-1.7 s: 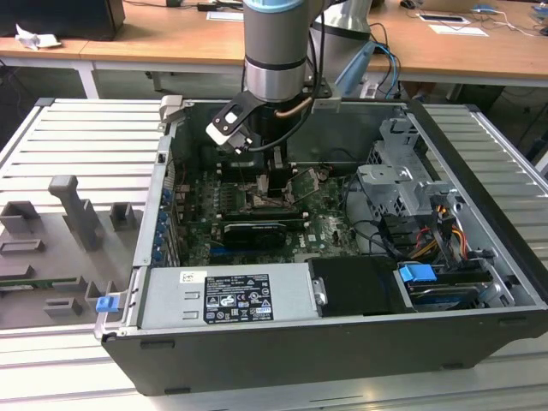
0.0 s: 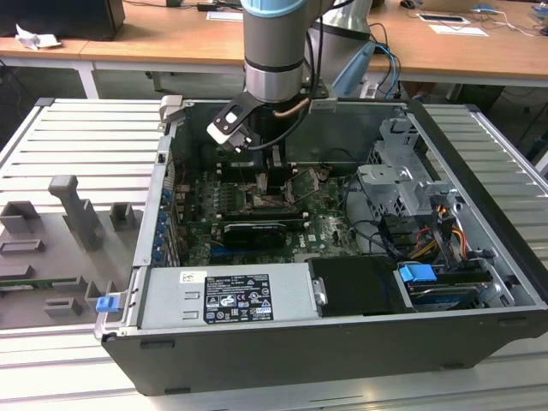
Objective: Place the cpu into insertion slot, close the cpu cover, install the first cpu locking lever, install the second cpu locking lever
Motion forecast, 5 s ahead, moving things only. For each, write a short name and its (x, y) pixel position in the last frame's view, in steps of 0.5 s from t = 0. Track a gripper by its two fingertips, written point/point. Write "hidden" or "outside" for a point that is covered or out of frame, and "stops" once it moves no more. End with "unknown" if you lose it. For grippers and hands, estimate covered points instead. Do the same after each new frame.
square silver CPU: (268, 182) (268, 185) (267, 188) (267, 191) stops
gripper: (274, 197)/(271, 179) (270, 206)/(268, 188) stops

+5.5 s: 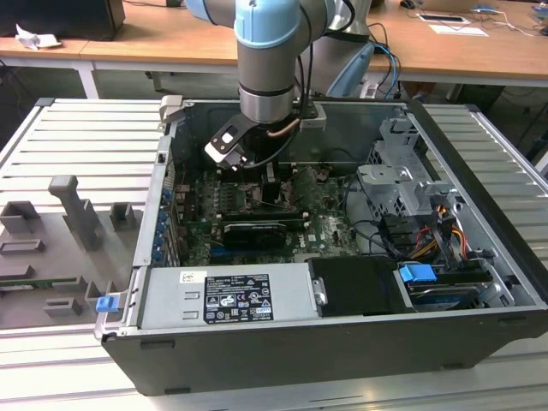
gripper: (269, 210)/(266, 192) (269, 211)/(265, 191) (269, 208)/(265, 188) (268, 203)/(266, 192) (267, 198)/(266, 196) (266, 195)/(266, 195) (267, 194)/(267, 193) (267, 191)/(266, 190) stops

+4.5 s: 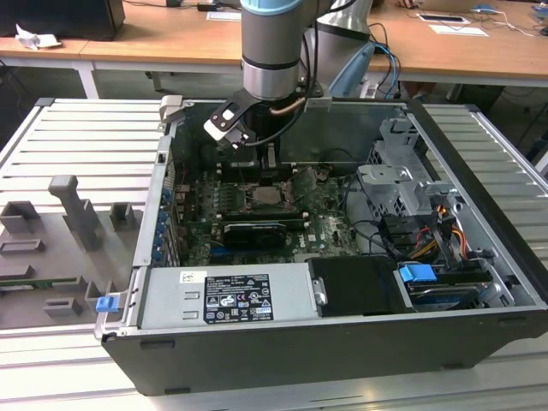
gripper: (267, 187)/(267, 187) (267, 187)/(267, 187) (267, 184)/(267, 184) (267, 181)/(267, 181) (267, 180)/(267, 180) (267, 178)/(267, 177) (267, 175)/(267, 174) (268, 171)/(267, 171) (268, 169)/(268, 169) (272, 168)/(271, 168) (272, 162)/(272, 162)

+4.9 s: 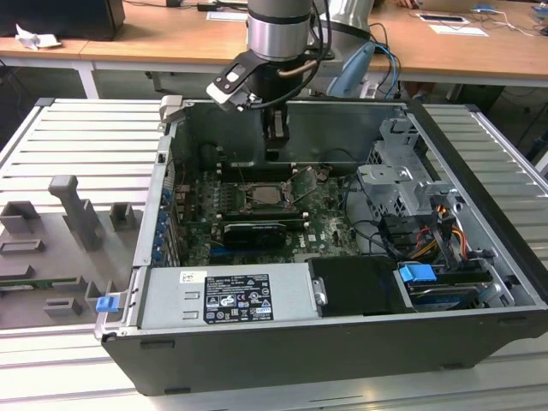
gripper: (272, 163)/(272, 163) (275, 161)/(275, 161) (277, 161)/(277, 160) (280, 159)/(280, 159) (281, 155)/(281, 155) (286, 154)/(286, 154) (291, 154)/(291, 154) (294, 155)/(294, 155) (295, 155)/(295, 155) (299, 156)/(299, 155) (303, 156)/(303, 155)

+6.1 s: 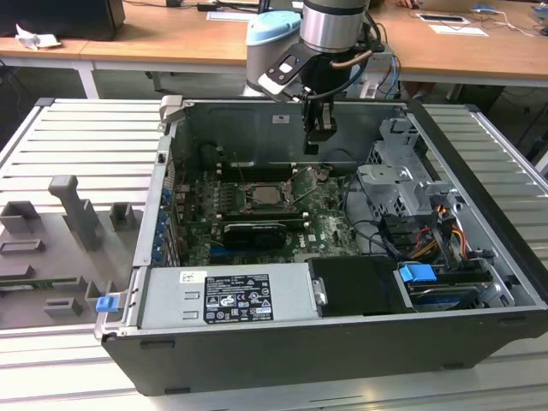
gripper: (312, 155)/(312, 155) (316, 155)/(316, 155) (319, 155)/(319, 155) (323, 155)/(323, 155) (326, 155)/(326, 155) (329, 155)/(329, 155) (332, 155)/(332, 155) (335, 155)/(335, 155) (338, 155)/(338, 155) (343, 155)/(343, 154) (343, 157)/(343, 157)

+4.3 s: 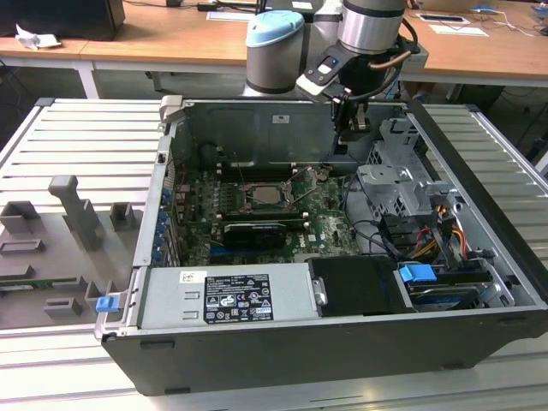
gripper: (341, 155)/(341, 155) (344, 155)/(344, 155) (342, 160)/(342, 160) (342, 164)/(342, 164) (341, 167)/(341, 167) (339, 169)/(339, 168) (336, 173)/(336, 173) (335, 178)/(335, 177) (330, 182)/(329, 181) (326, 182)/(326, 182) (319, 182)/(319, 182)

